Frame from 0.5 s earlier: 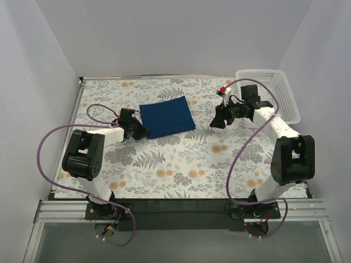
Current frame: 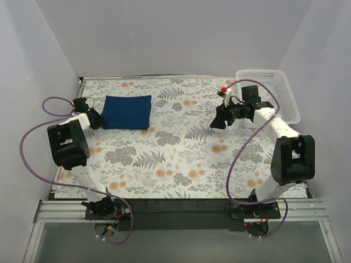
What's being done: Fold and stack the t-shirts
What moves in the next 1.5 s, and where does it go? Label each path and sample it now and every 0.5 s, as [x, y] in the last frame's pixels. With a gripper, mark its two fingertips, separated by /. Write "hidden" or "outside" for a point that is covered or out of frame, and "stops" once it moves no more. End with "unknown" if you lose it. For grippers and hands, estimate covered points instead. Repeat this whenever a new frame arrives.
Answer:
folded dark blue t-shirt: [127, 112] [109, 106] stops
robot's left gripper: [103, 124]/[105, 123] [85, 119]/[88, 117] [79, 115]/[92, 102] [116, 118]/[131, 117]
robot's right gripper: [210, 126]/[215, 120] [210, 125]/[215, 120] [212, 125]/[218, 119] [241, 117]/[260, 106]

